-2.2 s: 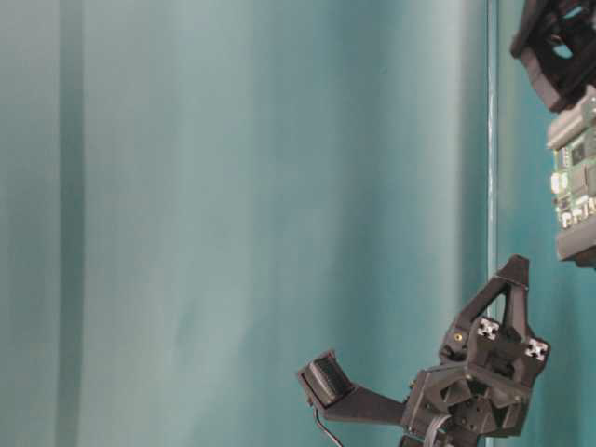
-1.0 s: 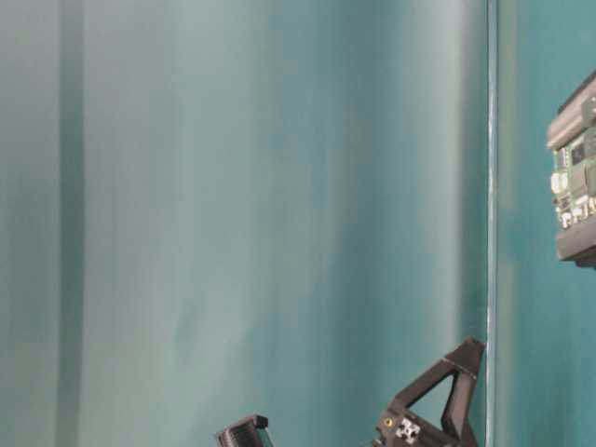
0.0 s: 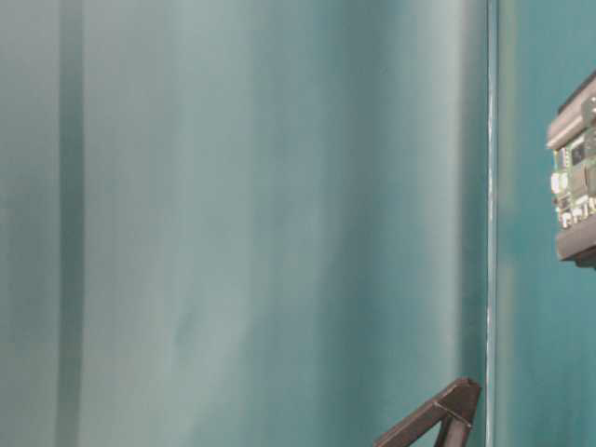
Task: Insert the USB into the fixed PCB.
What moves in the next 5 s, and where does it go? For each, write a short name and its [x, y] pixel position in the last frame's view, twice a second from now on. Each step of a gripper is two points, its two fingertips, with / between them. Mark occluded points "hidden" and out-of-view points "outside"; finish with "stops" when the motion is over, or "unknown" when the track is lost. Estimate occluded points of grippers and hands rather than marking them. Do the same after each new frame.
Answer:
left gripper: [475, 383]/[467, 379] [479, 384]/[469, 379] [483, 389]/[473, 384] [487, 394]/[477, 388] [481, 415]/[472, 411] [468, 442]/[462, 440] outside outside outside outside outside

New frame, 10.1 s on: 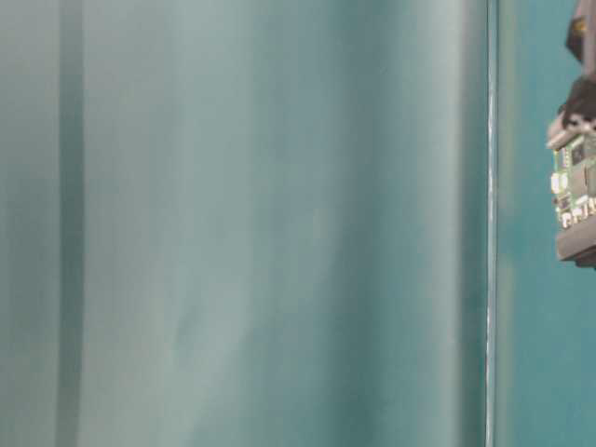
right gripper: outside outside outside outside outside outside outside outside outside [533, 86]/[517, 85] [526, 52]/[514, 53]

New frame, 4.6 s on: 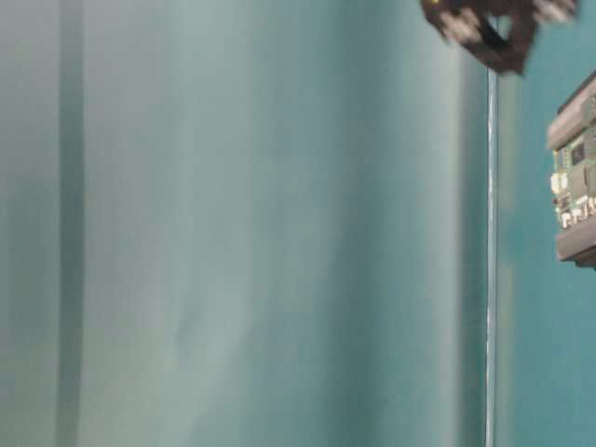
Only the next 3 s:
right gripper: [517, 73]/[502, 73] [528, 47]/[517, 48] [541, 90]/[503, 81] [526, 34]/[495, 42] [518, 0]/[491, 19] outside outside

